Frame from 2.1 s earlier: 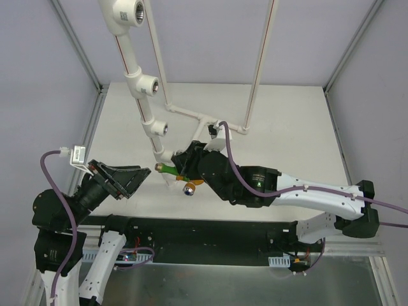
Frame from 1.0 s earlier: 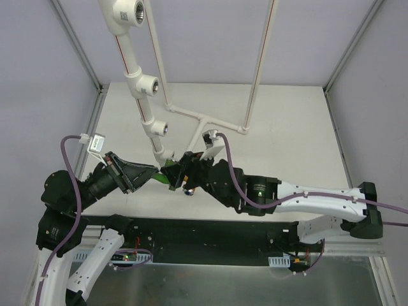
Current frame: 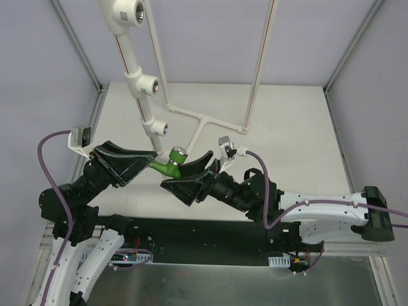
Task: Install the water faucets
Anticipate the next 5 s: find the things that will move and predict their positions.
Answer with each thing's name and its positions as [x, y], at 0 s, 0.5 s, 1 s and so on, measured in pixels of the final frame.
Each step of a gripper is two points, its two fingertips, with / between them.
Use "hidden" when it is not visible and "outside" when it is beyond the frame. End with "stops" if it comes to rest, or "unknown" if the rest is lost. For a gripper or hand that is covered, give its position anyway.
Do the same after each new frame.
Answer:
green faucet: [170, 165] [172, 165] [173, 166] [175, 166] [187, 160] [201, 154] [201, 156] [198, 164] [197, 179] [196, 185] [193, 185]
white pipe frame with threaded sockets: [175, 93] [175, 93] [175, 93] [175, 93] [175, 93] [175, 93] [175, 90] [172, 90] [176, 99] [178, 103] [178, 103]
orange faucet: hidden hidden hidden hidden hidden [190, 184] [190, 179] [195, 179] [192, 195] [190, 203] [190, 203]
robot's left gripper: [154, 152]/[152, 155] [153, 153]/[150, 157] [153, 154]/[150, 157] [158, 151]/[151, 159] [142, 150]/[152, 160] [150, 142]/[166, 148] [161, 129]/[172, 135] [170, 133]/[175, 138] [172, 154]/[175, 162] [169, 159]/[172, 167] [169, 158]/[172, 166]
robot's right gripper: [162, 181]/[167, 169] [154, 173]/[158, 163] [153, 167]/[155, 162] [158, 170]/[160, 165] [191, 171]/[196, 164] [195, 158]/[200, 152] [194, 160]/[198, 153] [192, 168]/[196, 161] [192, 185]/[195, 177] [189, 184]/[192, 176] [186, 184]/[190, 176]

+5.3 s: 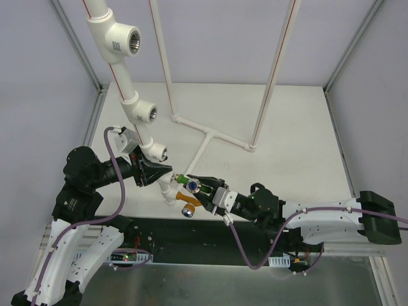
green faucet: [191, 185] [188, 185] [185, 185] [183, 187] [180, 188] [179, 185] [178, 179] [179, 176] [179, 175] [179, 178] [180, 180]
white pipe frame with threaded sockets: [178, 103] [178, 103] [177, 103] [176, 102] [176, 102] [174, 101] stops
orange faucet: [189, 203] [189, 203] [188, 203] [187, 203] [186, 203] [183, 202] [180, 200] stops
robot's left gripper: [169, 158]/[172, 166] [169, 158]/[172, 166] [167, 158]/[171, 165] [167, 157]/[171, 164] [165, 157]/[170, 164] [163, 153]/[168, 160] [161, 150]/[166, 157] stops
robot's right gripper: [184, 184]/[187, 176] [180, 186]/[184, 177] [178, 185]/[181, 177] [178, 186]/[180, 179] [176, 187]/[177, 180] [170, 184]/[173, 176] [167, 182]/[172, 174] [168, 179]/[172, 175] [168, 175]/[169, 177] [166, 180]/[165, 185] [169, 180]/[168, 185]

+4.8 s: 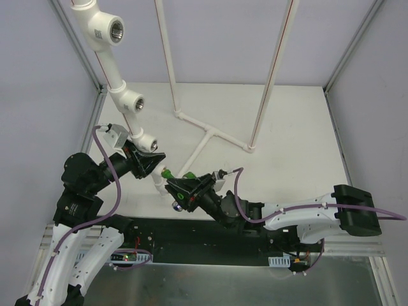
green faucet: [179, 180] [178, 180] [174, 178] [172, 178] [168, 180] [165, 180] [167, 174] [171, 169] [172, 171] [175, 185] [187, 187]
robot's left gripper: [160, 147]/[166, 153] [157, 143]/[163, 148] [157, 143]/[164, 149] [158, 144]/[164, 149] [158, 144]/[164, 149] [159, 144]/[165, 150] [158, 144]/[165, 149] [157, 143]/[164, 148] [156, 142]/[162, 147] [159, 145]/[165, 151] [150, 158]/[164, 165]
robot's right gripper: [168, 180]/[167, 186] [166, 175]/[166, 179] [166, 182]/[171, 179] [173, 179]/[177, 172] [176, 176]/[177, 169] [170, 178]/[171, 171] [166, 176]/[170, 169] [163, 175]/[168, 170] [162, 175]/[168, 171] [167, 188]/[173, 182] [181, 192]/[185, 185]

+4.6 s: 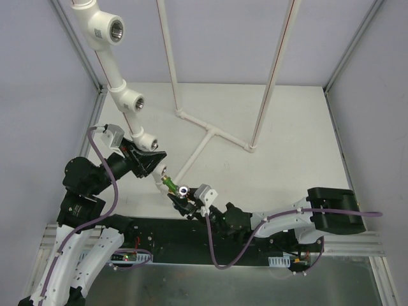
green faucet: [177, 189] [191, 187] [175, 189] [165, 189] [162, 186] [160, 182] [158, 179] [158, 176] [160, 176] [175, 178] [184, 180]
robot's left gripper: [160, 146]/[166, 152] [137, 163]/[149, 172] [147, 171]/[149, 174] [150, 169]/[149, 172] [150, 169]/[149, 170] [144, 163]/[143, 163] [142, 160]/[141, 160] [142, 159]/[140, 159] [142, 159]/[140, 159] [137, 161]/[136, 167] [139, 156]/[157, 166]
robot's right gripper: [169, 192]/[174, 186] [181, 194]/[185, 187] [158, 204]/[162, 196] [152, 199]/[155, 192] [149, 192]/[153, 185] [149, 191]/[157, 176] [145, 189]/[153, 176] [144, 181]/[150, 171] [143, 179]/[147, 171] [168, 182]/[172, 174] [180, 183]/[185, 175]

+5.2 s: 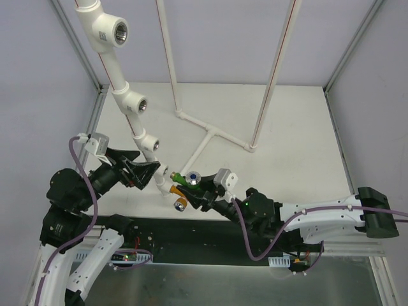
green faucet: [187, 180] [187, 177] [185, 181] [189, 180] [189, 177] [188, 177] [187, 177] [186, 177] [186, 176] [186, 174] [186, 172]
white pipe frame with threaded sockets: [175, 99] [174, 98] [171, 96] [181, 96] stops
robot's left gripper: [141, 150]/[159, 161] [153, 141]/[165, 148] [159, 141]/[164, 146] [166, 143]/[171, 149] stops
robot's right gripper: [178, 185]/[183, 177] [178, 181]/[183, 174] [179, 184]/[183, 177] [184, 179]/[187, 171] [183, 176]/[185, 168] [182, 176]/[184, 168] [181, 176]/[183, 168] [180, 175]/[182, 167] stops

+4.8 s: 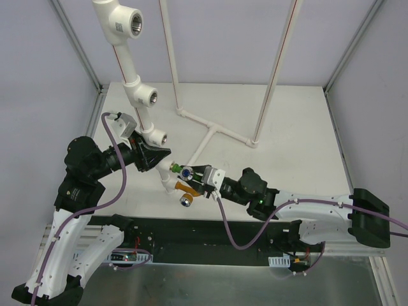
robot's right gripper: [178, 174]/[181, 166] [176, 173]/[181, 166] [175, 171]/[180, 167] [176, 168]/[179, 168] [178, 165]/[179, 169] [179, 164]/[178, 170] [180, 158]/[176, 169] [176, 166]/[174, 173] [174, 170]/[175, 173] [176, 175]/[180, 169] [182, 172]/[183, 166]

